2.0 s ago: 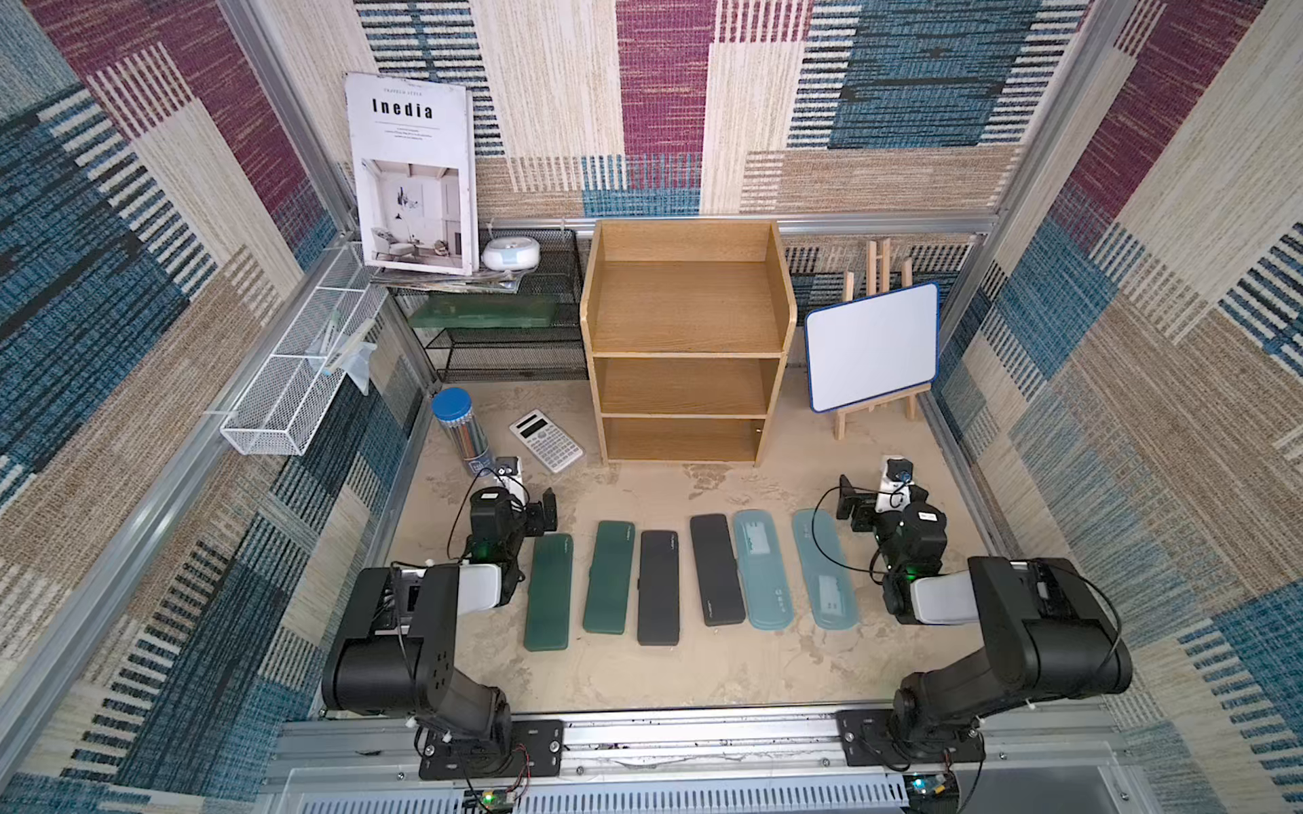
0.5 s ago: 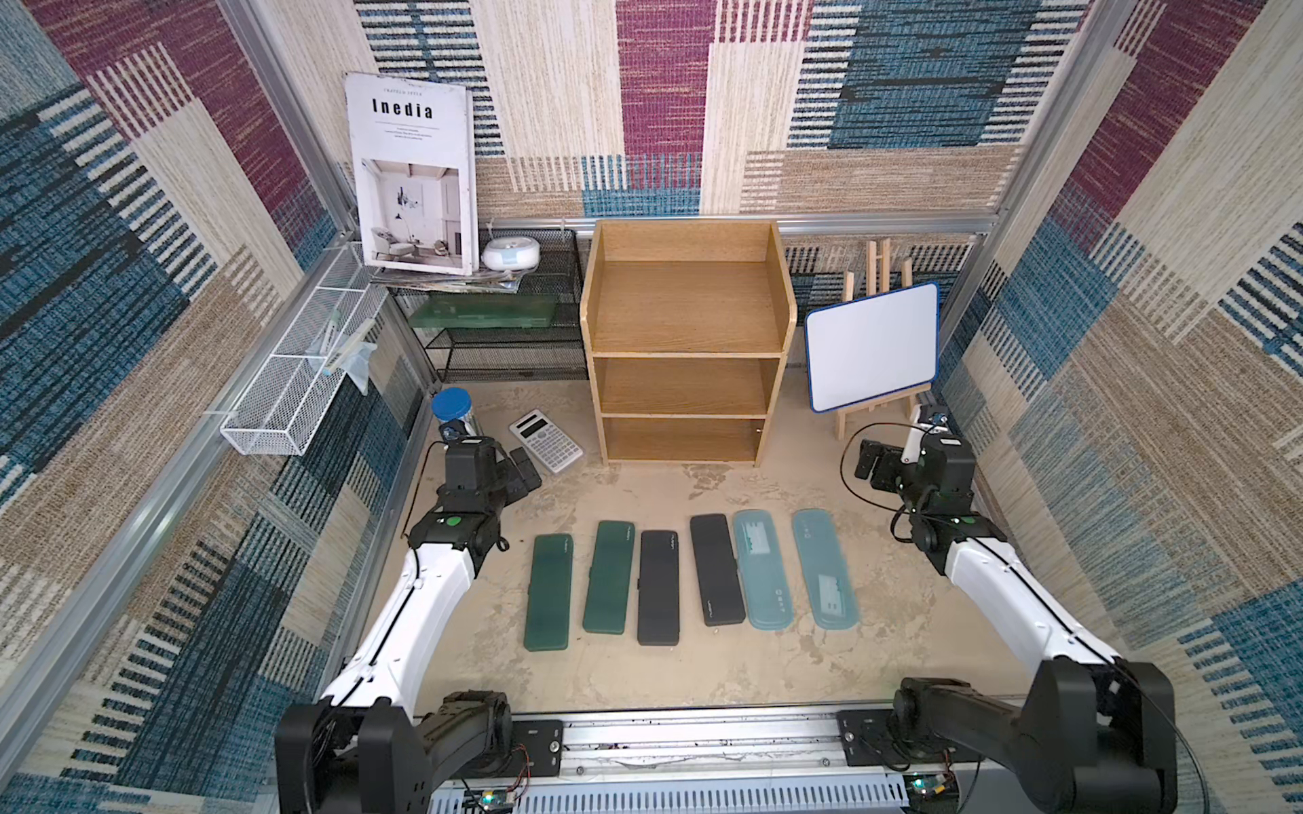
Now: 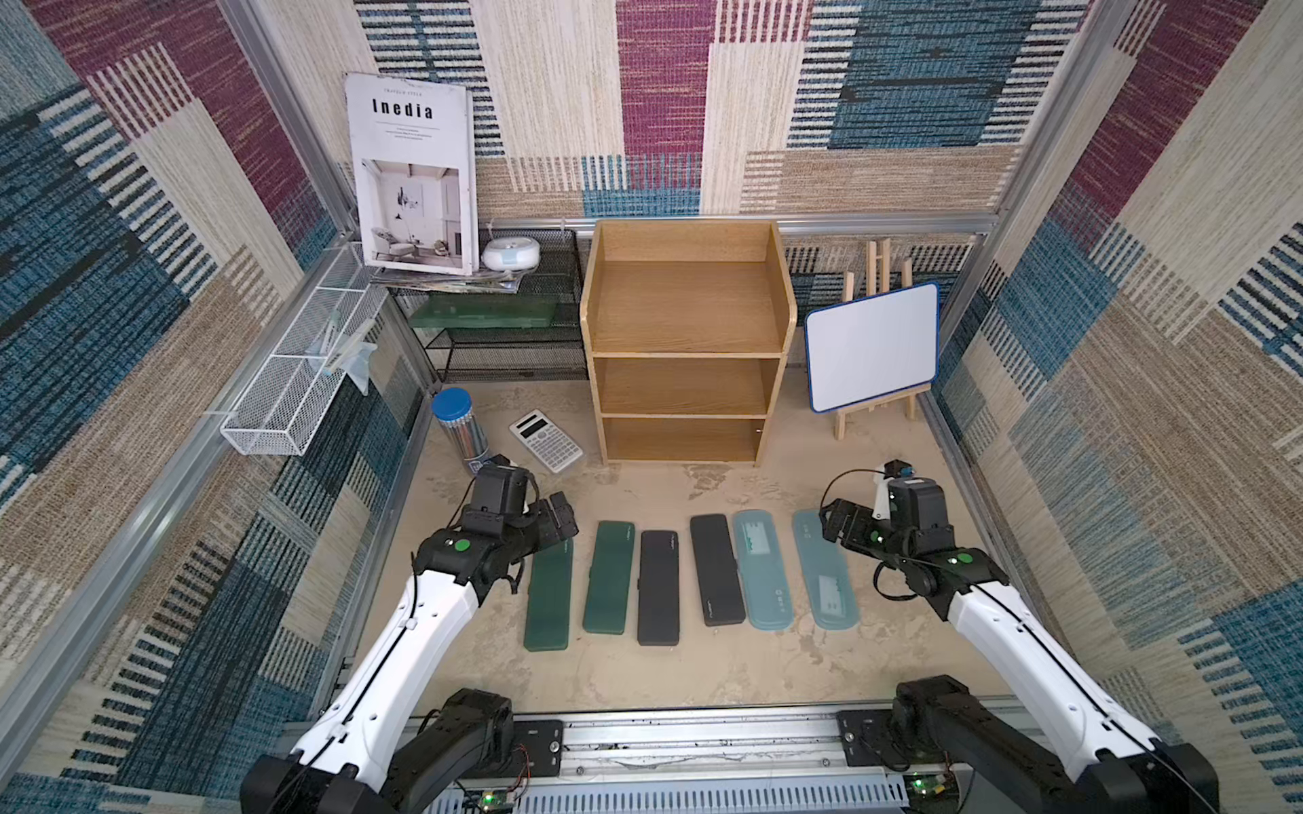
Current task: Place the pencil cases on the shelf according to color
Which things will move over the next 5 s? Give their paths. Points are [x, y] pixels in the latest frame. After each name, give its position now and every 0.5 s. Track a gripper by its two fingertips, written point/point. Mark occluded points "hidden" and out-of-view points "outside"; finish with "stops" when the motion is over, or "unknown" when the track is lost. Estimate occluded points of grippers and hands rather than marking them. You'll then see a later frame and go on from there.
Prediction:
light blue pencil case: [822, 568] [822, 568] [822, 568] [822, 568] [822, 568] [821, 562] [808, 537] [776, 498] [741, 423] [709, 377] [722, 406]
robot's left gripper: [519, 532]/[571, 510] [547, 542]/[599, 526] [552, 542]/[604, 527] [552, 540]/[604, 525] [552, 541]/[604, 526] [553, 538]/[605, 523] [553, 532]/[606, 517] [559, 515]/[610, 499] [566, 480]/[618, 465] [574, 457]/[625, 441] [572, 478]/[623, 463]
robot's right gripper: [823, 510]/[870, 525] [792, 560]/[840, 573] [806, 573]/[856, 586] [802, 591]/[852, 603] [804, 590]/[847, 600] [800, 582]/[842, 593] [796, 563]/[837, 574] [760, 525]/[801, 531] [722, 452]/[765, 452] [693, 377]/[736, 372] [706, 418]/[746, 413]

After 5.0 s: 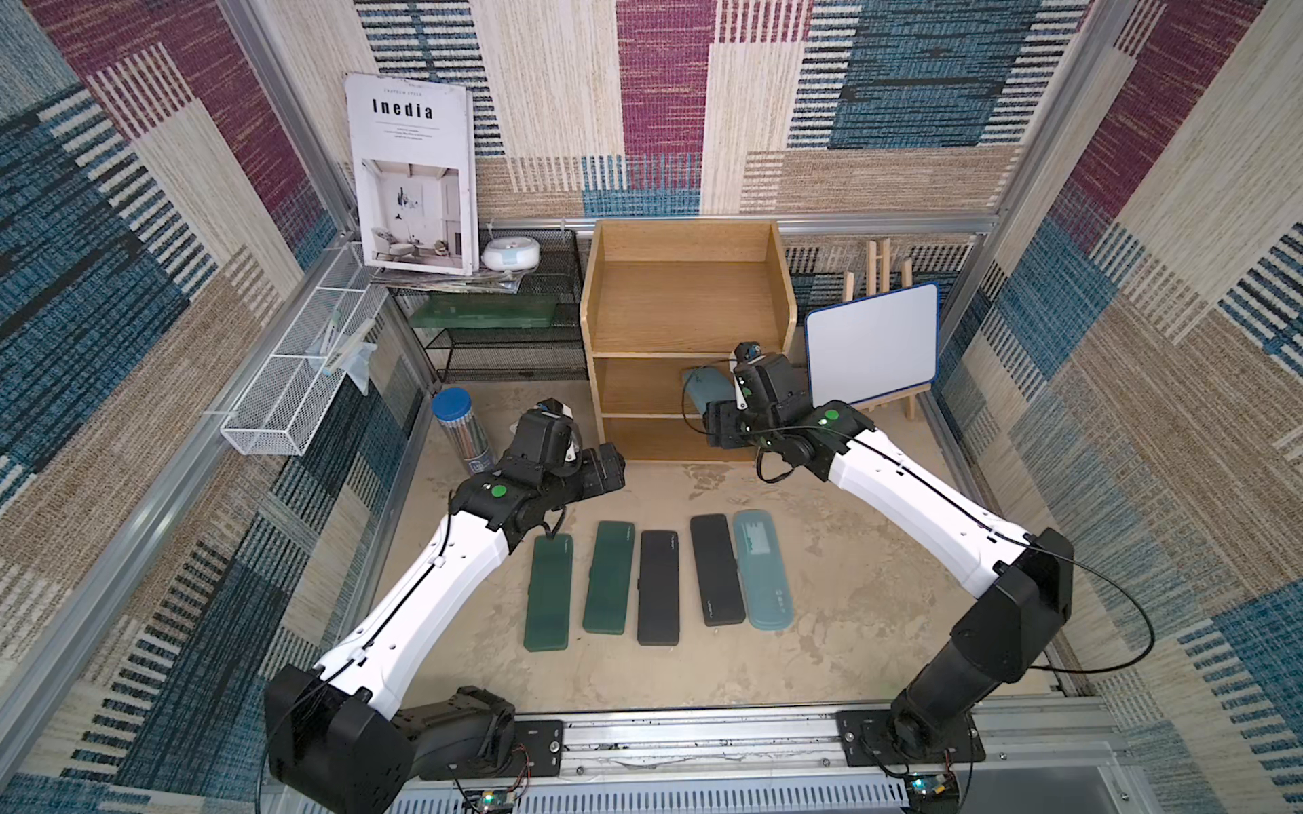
light blue pencil case: [723, 405] [713, 413] [723, 419] [764, 482] [796, 528] [809, 547] [815, 554] [816, 556] [816, 556] [818, 556] [802, 538]
robot's left gripper: [572, 477]/[623, 461] [573, 486]/[623, 470] [568, 486]/[619, 471] [560, 498]/[610, 481] [564, 502]/[613, 484] [576, 508]/[624, 491] stops
robot's right gripper: [706, 418]/[746, 413] [703, 436]/[742, 431] [709, 439]/[749, 433] [754, 491]/[795, 486] [788, 541]/[831, 542] [798, 564]/[848, 571] [810, 560]/[844, 568] [812, 580]/[825, 584] [799, 566]/[853, 581] [793, 590]/[842, 601] [800, 587]/[842, 596]

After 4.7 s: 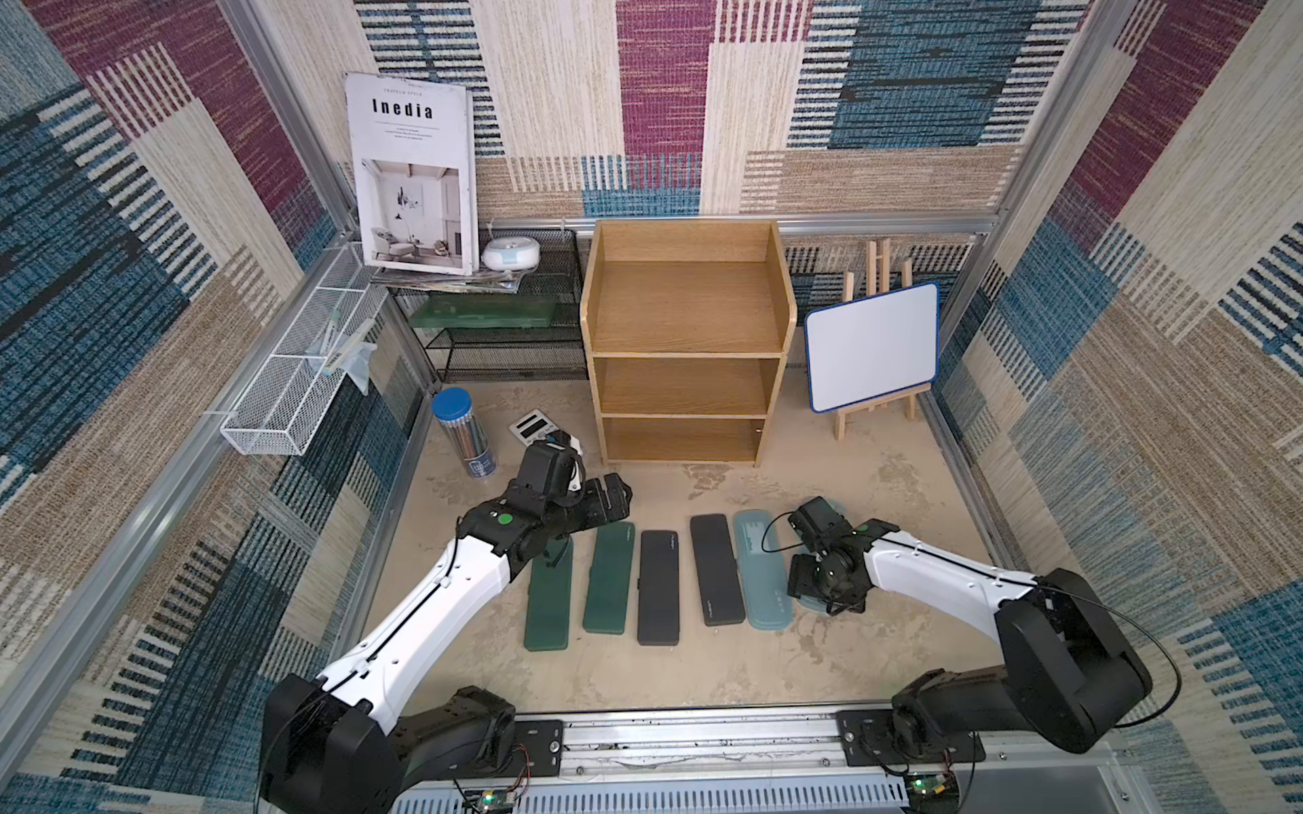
light blue pencil case: [818, 556] [791, 526] [763, 497] [729, 446] [729, 347] [730, 293] [723, 311] stops
robot's left gripper: [582, 507]/[631, 492] [581, 506]/[630, 491] [577, 496]/[627, 481] [566, 489]/[617, 473] [567, 471]/[619, 456] [574, 477]/[625, 463] [568, 478]/[620, 464] [553, 495]/[607, 483] [545, 540]/[600, 527] [539, 552]/[595, 543] [537, 543]/[593, 537]
robot's right gripper: [796, 591]/[837, 599] [800, 572]/[843, 581] [749, 545]/[792, 542] [716, 517]/[759, 509] [715, 379]/[760, 375] [715, 341]/[758, 337] [713, 334]/[765, 331] [743, 398]/[798, 390] [769, 501]/[821, 496] [745, 580]/[793, 577] [746, 588]/[796, 587]

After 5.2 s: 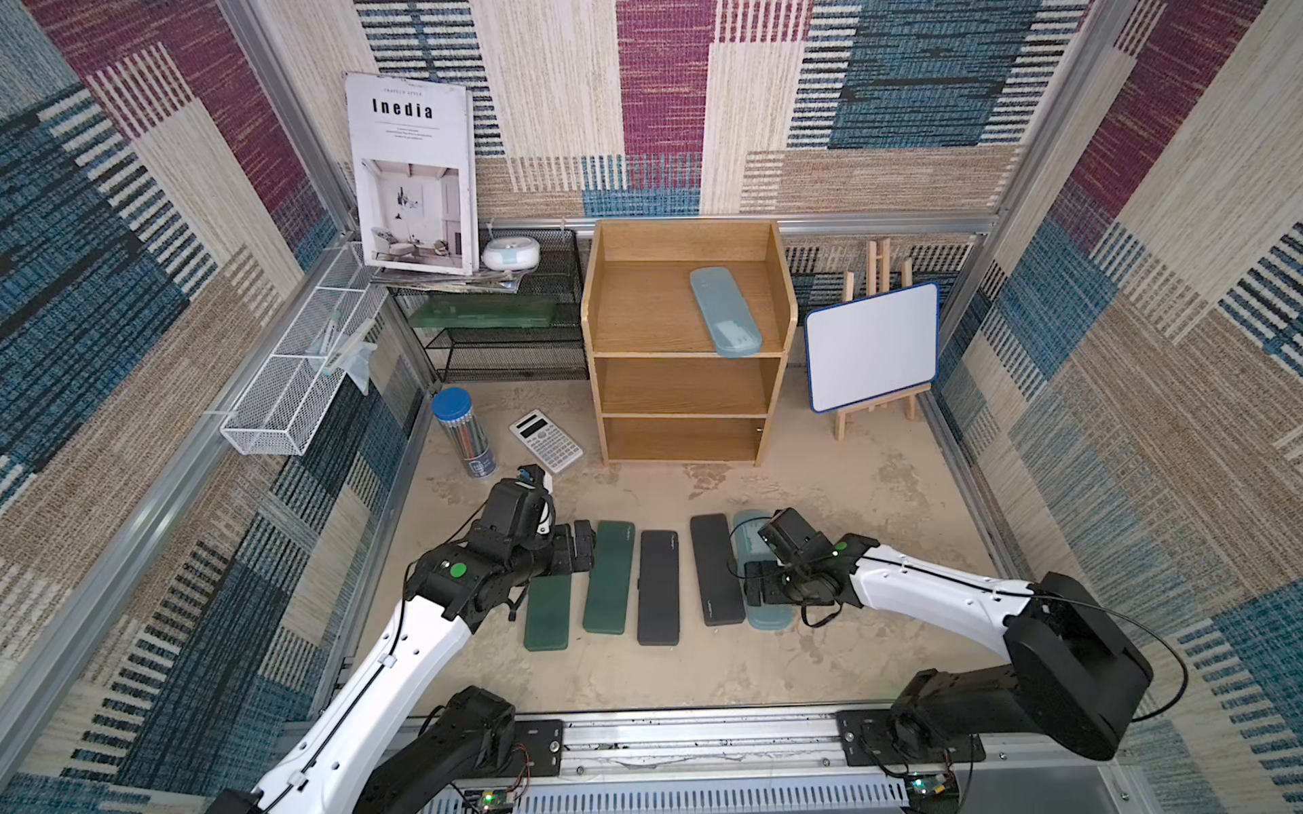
light blue pencil case: [761, 570] [776, 564] [776, 564] [774, 564] [774, 561] [775, 552] [760, 518] [712, 440] [671, 333] [664, 286] [659, 294]
robot's left gripper: [538, 543]/[594, 538] [537, 544]/[594, 538] [538, 544]/[594, 538] [539, 544]/[595, 538] [538, 543]/[594, 537] [543, 541]/[598, 532] [548, 498]/[604, 490] [542, 483]/[597, 473] [541, 483]/[594, 473] [551, 485]/[602, 474] [555, 487]/[606, 476]
robot's right gripper: [746, 589]/[796, 588] [767, 590]/[819, 590] [767, 589]/[820, 587] [767, 603]/[819, 600] [766, 602]/[804, 599] [766, 595]/[808, 592] [750, 568]/[791, 563] [702, 509]/[744, 500] [656, 374]/[700, 368] [651, 335]/[693, 331] [643, 316]/[689, 314]

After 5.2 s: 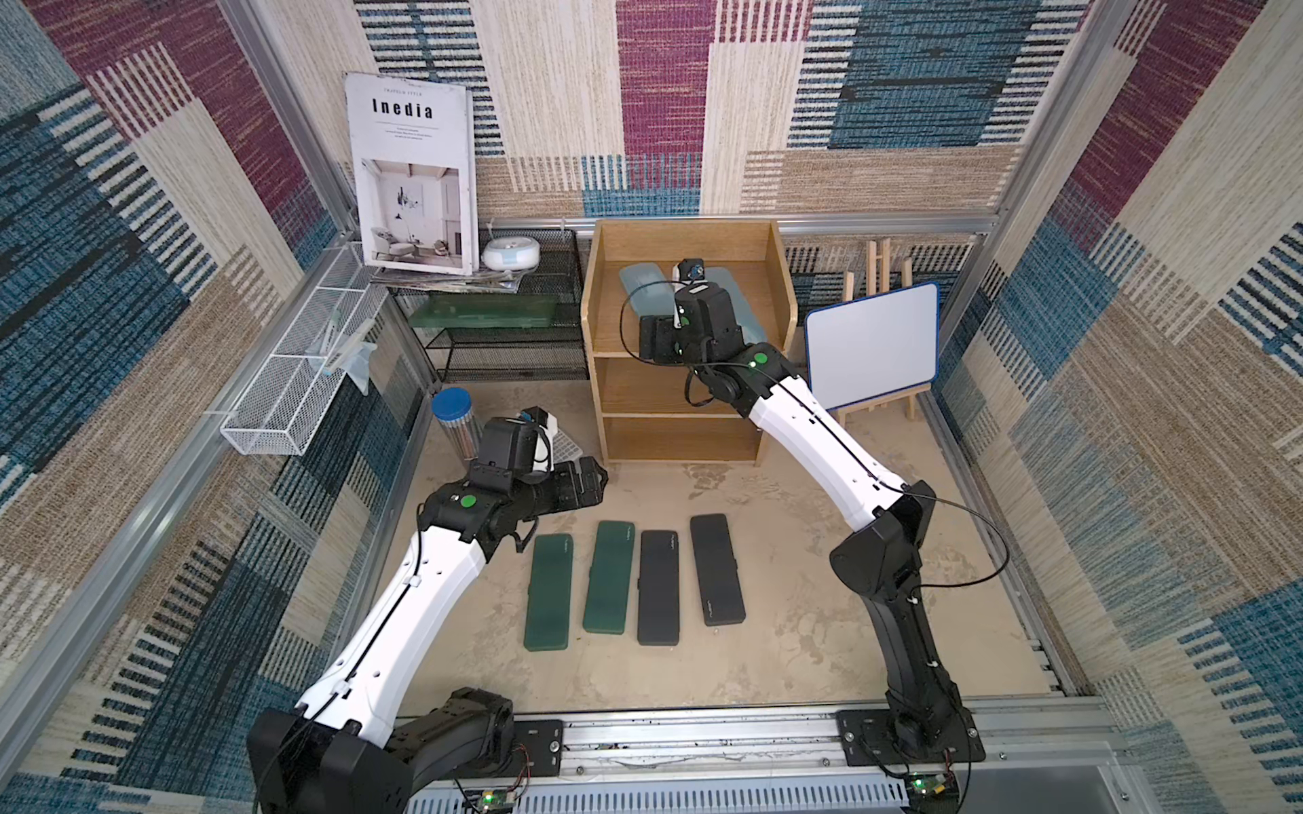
robot's left gripper: [555, 487]/[606, 476] [555, 489]/[606, 478] [557, 492]/[608, 483] [558, 494]/[609, 488] [552, 490]/[605, 488] [538, 532]/[592, 526] stops
robot's right gripper: [642, 324]/[691, 321] [639, 300]/[691, 295] [720, 359]/[750, 354] [746, 361]/[772, 359] [736, 361]/[778, 356] [720, 488]/[771, 480] [703, 576]/[752, 570] [698, 601]/[748, 591] [714, 607]/[765, 597] [708, 619]/[757, 608] [721, 617]/[758, 610]

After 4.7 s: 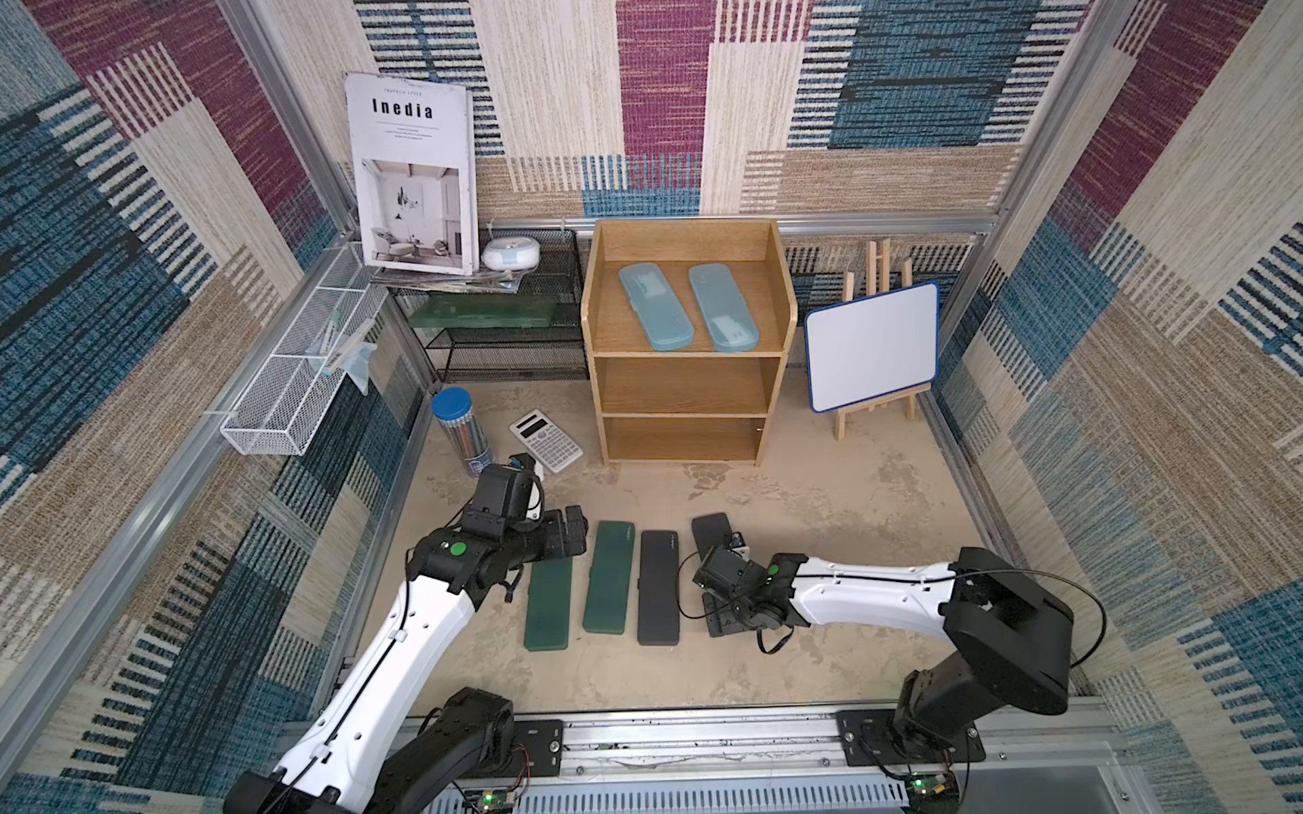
black pencil case: [723, 568] [733, 540] [743, 513] [741, 462] [726, 413] [720, 394] [716, 384] [716, 386] [717, 387] [715, 380] [713, 372]
robot's right gripper: [713, 617]/[759, 607] [721, 610]/[759, 603] [732, 578]/[773, 573] [724, 505]/[764, 502] [707, 445]/[746, 442] [708, 438]/[746, 436] [704, 427]/[748, 425] [715, 431]/[756, 429] [727, 466]/[745, 465] [707, 431]/[720, 431] [709, 422]/[725, 422]

